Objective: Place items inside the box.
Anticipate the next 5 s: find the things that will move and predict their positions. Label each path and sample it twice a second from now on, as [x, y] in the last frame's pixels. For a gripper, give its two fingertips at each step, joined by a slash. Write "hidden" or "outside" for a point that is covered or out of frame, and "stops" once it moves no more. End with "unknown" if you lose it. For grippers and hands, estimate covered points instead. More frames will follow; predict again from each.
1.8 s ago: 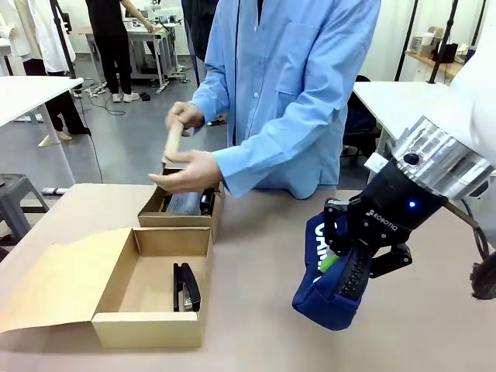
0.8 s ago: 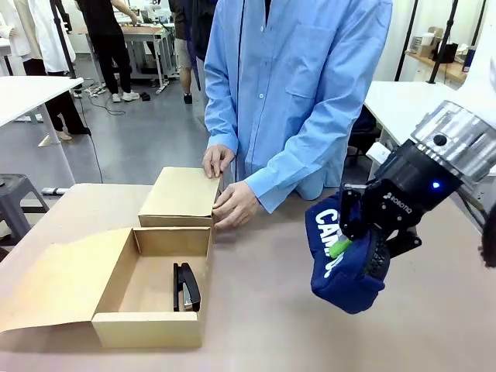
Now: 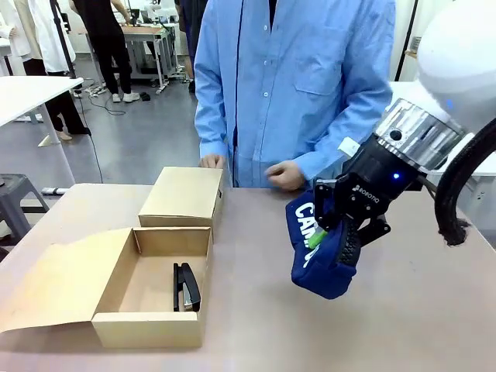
navy blue zippered pouch: [322, 243] [263, 230] [161, 254] [171, 266] [169, 272] [165, 276] [163, 277] [164, 276] [165, 274] stops
robot's right gripper: [315, 252]/[311, 249] [265, 237]/[262, 235] [168, 249]/[165, 248] [174, 256]/[170, 254] [182, 269]/[178, 268] [164, 288]/[161, 287] [163, 290]/[160, 289] [169, 289]/[153, 287] [180, 281]/[142, 274] [206, 254]/[164, 237] [296, 219]/[264, 169]

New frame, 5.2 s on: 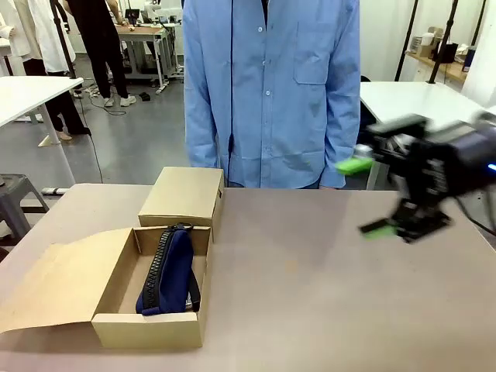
robot's left gripper: outside outside outside outside outside [13, 204]/[49, 210] [19, 250]/[42, 217] [23, 252]/[40, 218] [29, 273]/[50, 237] [16, 290]/[39, 258] [16, 305]/[38, 273]
robot's right gripper: [368, 230]/[350, 170] [460, 257]/[464, 212] [455, 299]/[446, 265] [466, 291]/[462, 256] stops

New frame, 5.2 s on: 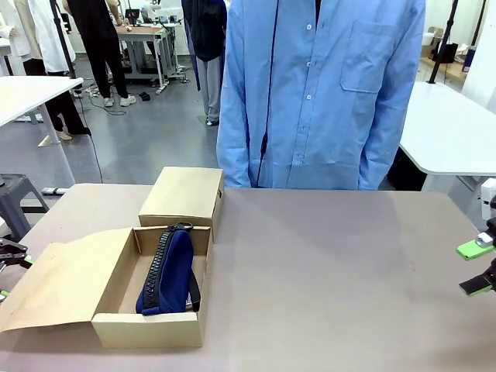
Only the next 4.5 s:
navy blue zippered pouch: [166, 272] [170, 272] [186, 275] [189, 275] [189, 275] hidden hidden hidden hidden hidden
cardboard box with hinged lid: [115, 287] [117, 285] [125, 283] [129, 275] [162, 273] [173, 277] [176, 283] stops
black stapler: [186, 288] [191, 288] [206, 291] [210, 292] [210, 292] hidden hidden hidden hidden hidden
robot's left gripper: [17, 306]/[39, 274] [32, 305]/[56, 273] [50, 291]/[76, 259] [35, 266]/[66, 230] [101, 275]/[129, 234] [188, 273]/[203, 234] [191, 274]/[205, 236] [192, 286]/[207, 249] [164, 267]/[178, 232] [12, 242]/[46, 227]

